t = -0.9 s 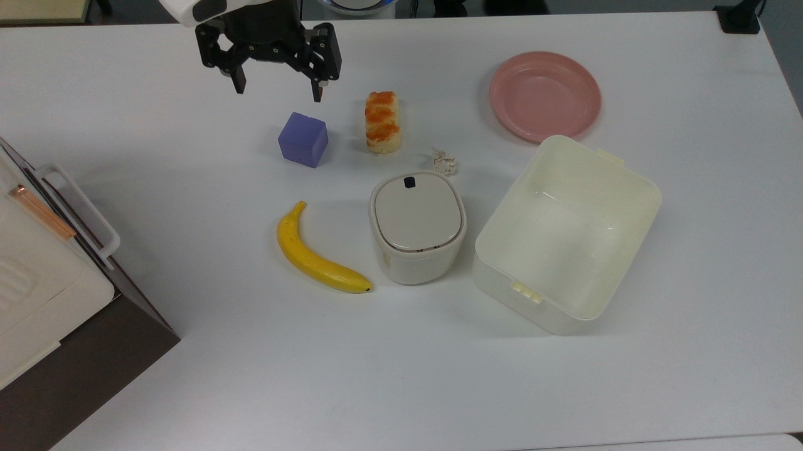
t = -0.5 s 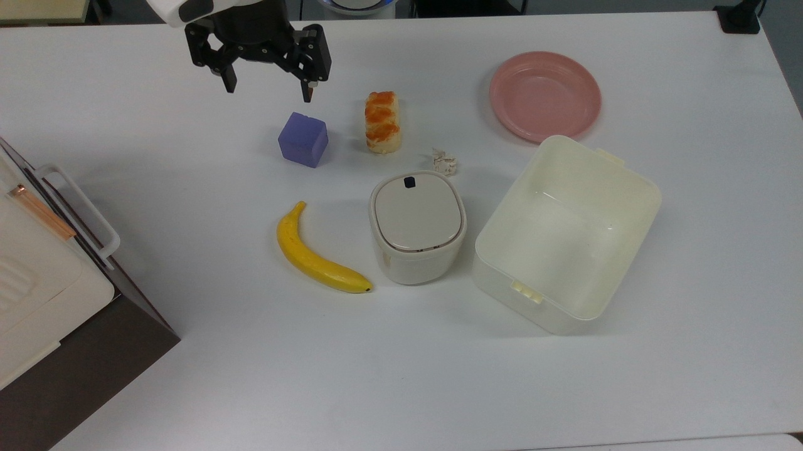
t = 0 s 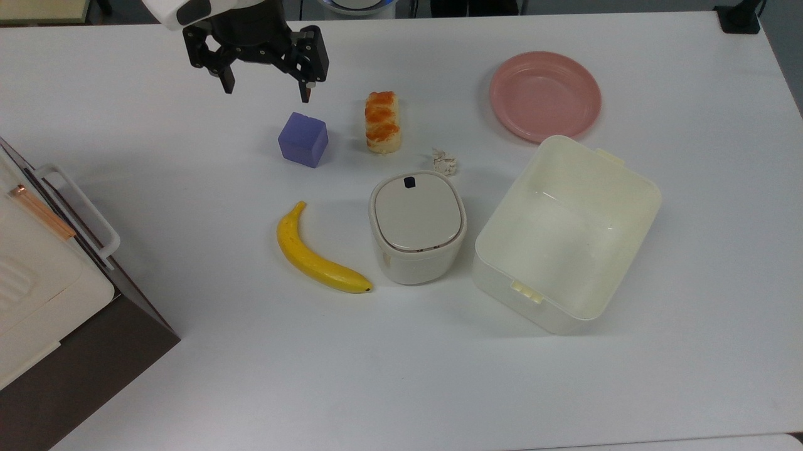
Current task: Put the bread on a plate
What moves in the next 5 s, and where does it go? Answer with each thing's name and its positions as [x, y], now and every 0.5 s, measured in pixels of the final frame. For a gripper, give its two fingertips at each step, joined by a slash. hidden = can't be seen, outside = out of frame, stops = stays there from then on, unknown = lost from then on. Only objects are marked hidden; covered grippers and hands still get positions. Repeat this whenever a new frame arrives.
bread roll: [383, 123] [383, 123] [383, 123] [383, 123] [383, 123] [383, 123] [383, 123] [381, 128] [453, 91] [522, 78] [532, 90]
gripper: [234, 86]/[303, 93] [228, 78]/[296, 79] [240, 66]/[306, 65] [262, 72]/[324, 64] [335, 88]/[391, 82] [362, 98]/[413, 94] [351, 116]/[396, 114] [364, 129]/[387, 129] [439, 83]/[460, 81] [522, 57]/[543, 55] [533, 87]/[578, 87]

